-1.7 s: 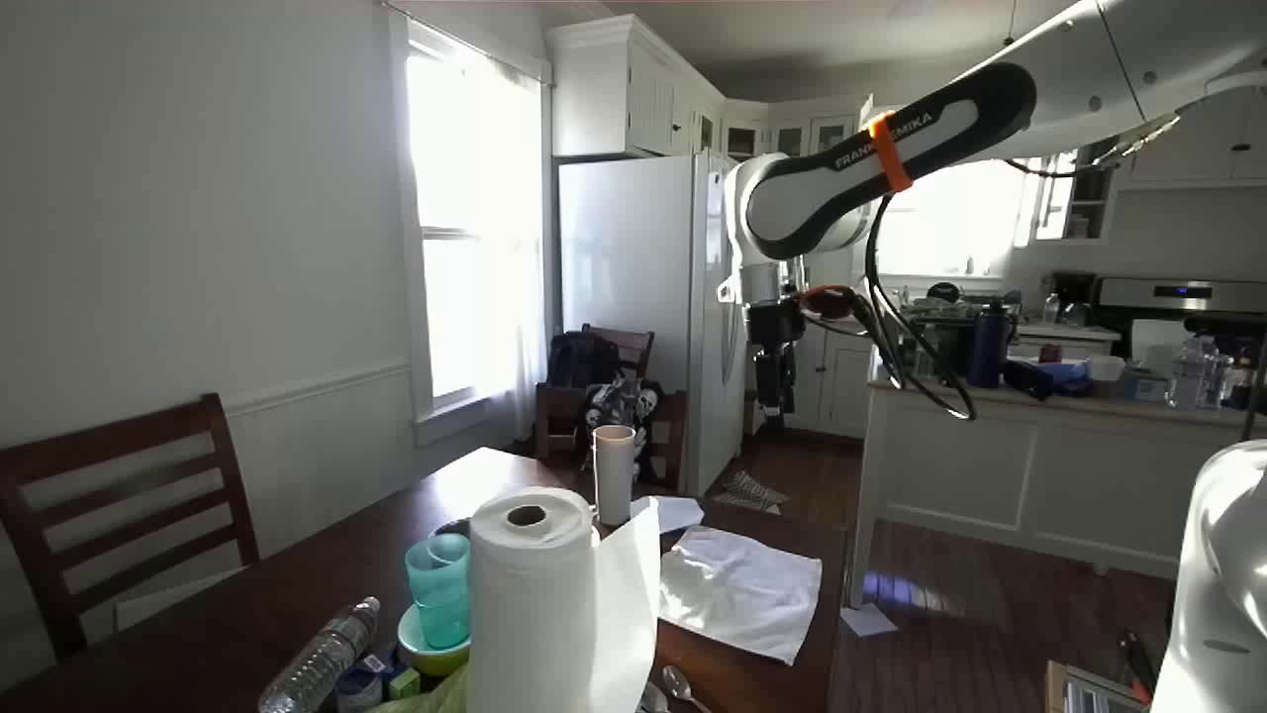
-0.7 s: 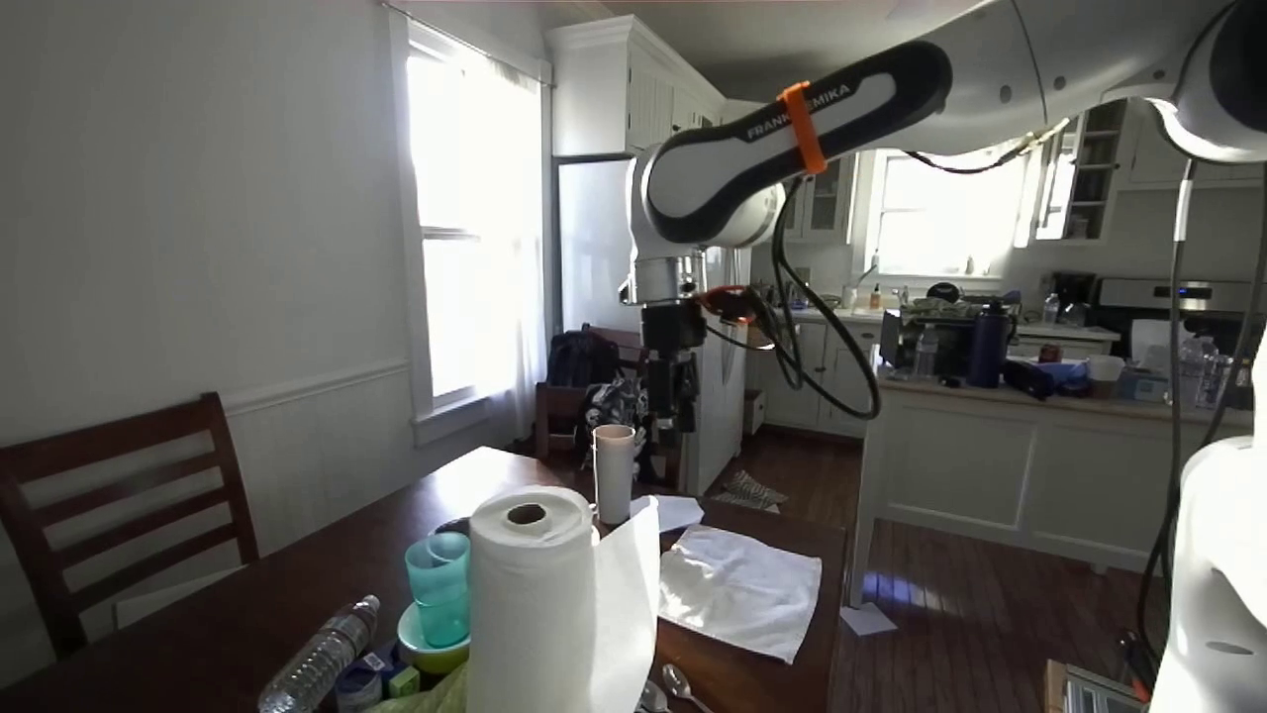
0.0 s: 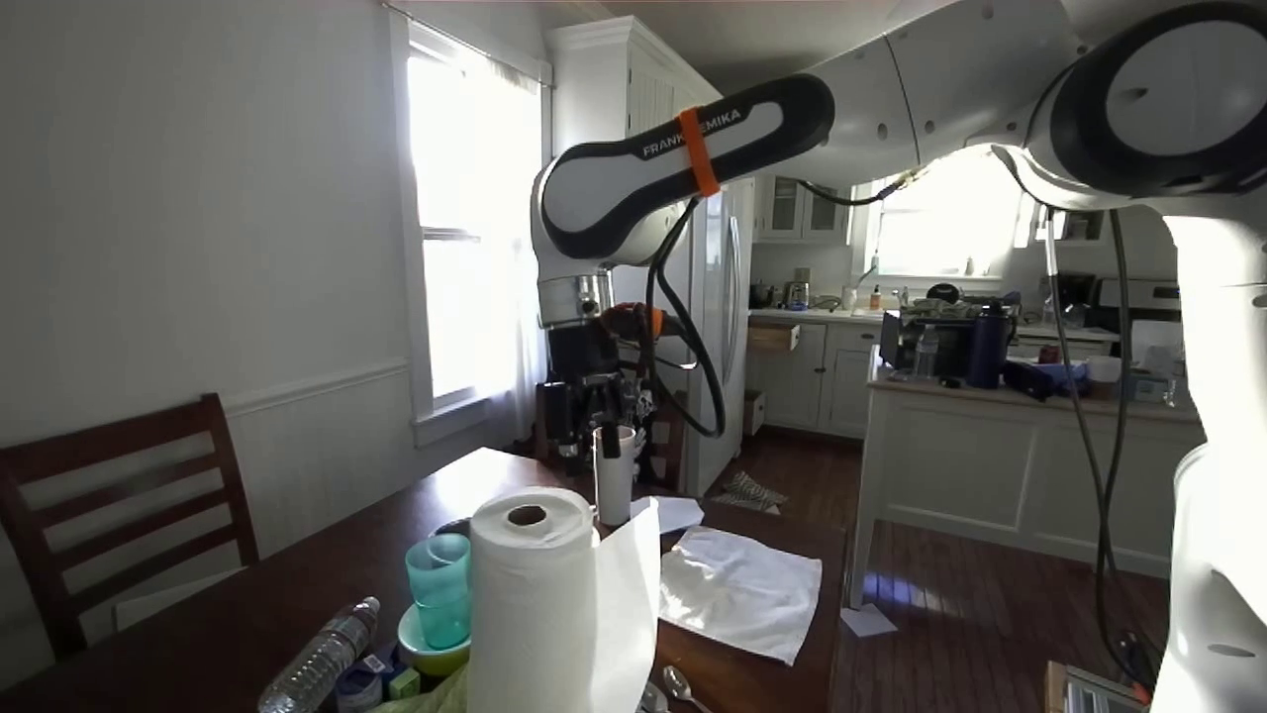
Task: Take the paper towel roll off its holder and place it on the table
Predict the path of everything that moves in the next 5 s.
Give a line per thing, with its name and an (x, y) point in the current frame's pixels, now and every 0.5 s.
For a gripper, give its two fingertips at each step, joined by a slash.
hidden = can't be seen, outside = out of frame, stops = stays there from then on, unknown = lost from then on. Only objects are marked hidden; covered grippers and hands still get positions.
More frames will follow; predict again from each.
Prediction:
white paper towel roll: (536, 636) (536, 636) (536, 636) (536, 636) (536, 636) (292, 642) (539, 630) (535, 591) (486, 533) (436, 496) (416, 513)
gripper: (613, 458)/(580, 477) (611, 456)/(577, 476) (586, 476)/(541, 500) (588, 484)/(537, 510) (582, 490)/(529, 515) (571, 506)/(535, 523) (555, 519)/(544, 524) (556, 465)/(548, 470) (516, 369)/(507, 372) (456, 370)/(448, 374) (435, 385)/(428, 389)

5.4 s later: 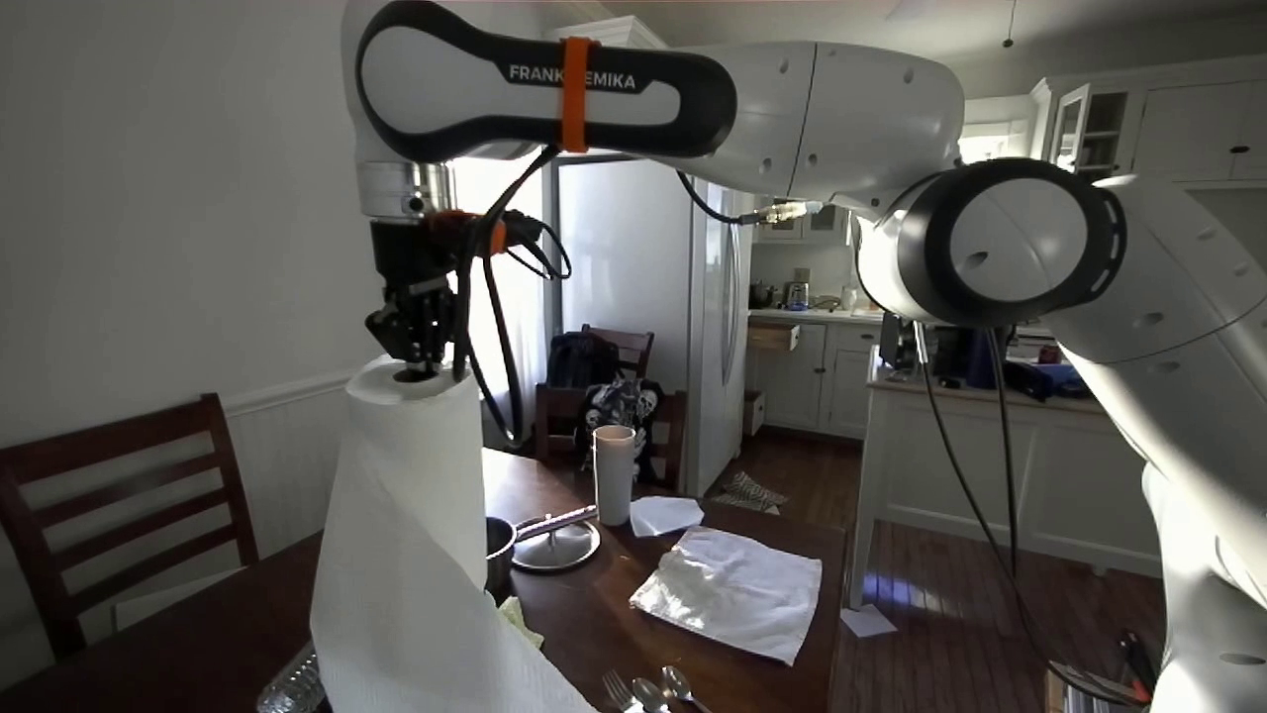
white paper towel roll: (416, 513) (430, 485) (473, 384) (403, 353) (337, 417) (284, 525) (249, 617) (250, 655) (234, 672) (234, 687) (231, 687)
gripper: (435, 385)/(428, 389) (449, 361)/(442, 365) (487, 261)/(479, 266) (430, 234)/(424, 241) (320, 272)/(315, 280) (274, 386)/(269, 392) (278, 493)/(275, 501) (264, 526)/(260, 535) (261, 544)/(257, 553) (258, 563)/(256, 572) (259, 563)/(257, 572)

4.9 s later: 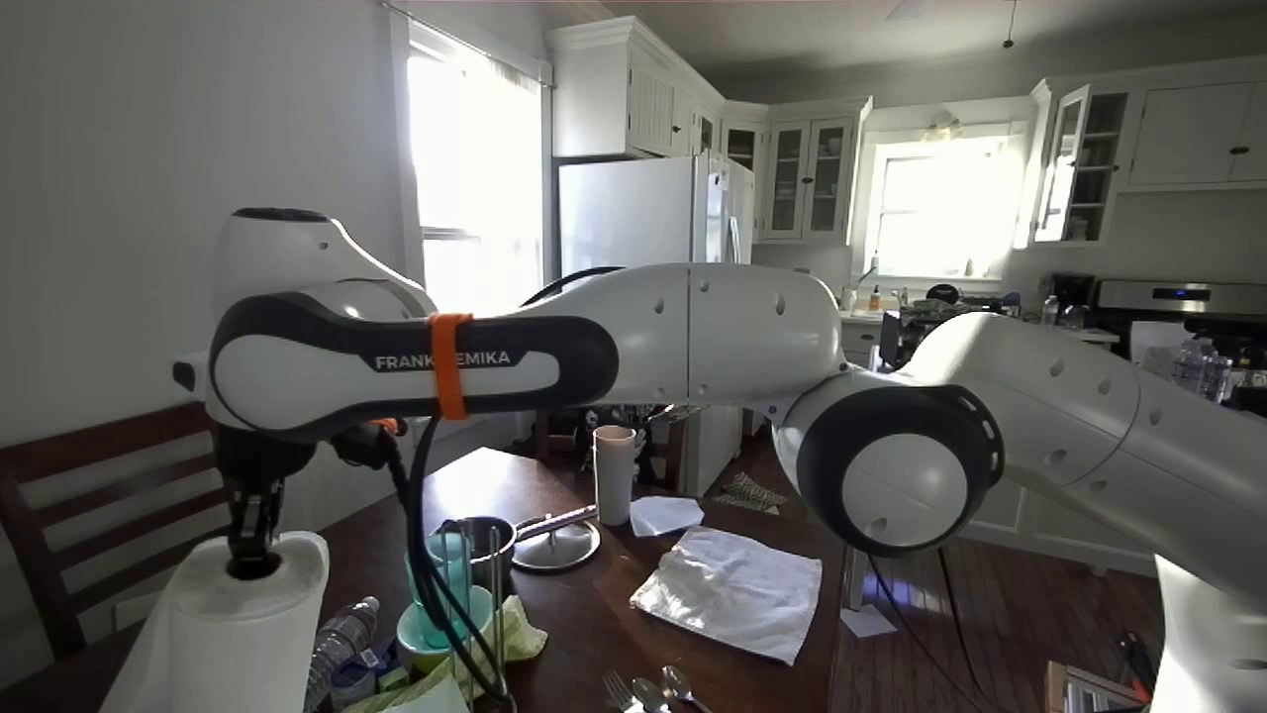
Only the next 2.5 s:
white paper towel roll: (234, 687) (211, 682) (187, 677) (184, 676) (193, 677) (200, 677)
gripper: (259, 563)/(257, 572) (264, 552)/(255, 585) (253, 495)/(232, 555) (270, 477)/(249, 532) (348, 480)/(317, 522) (403, 404)/(341, 433)

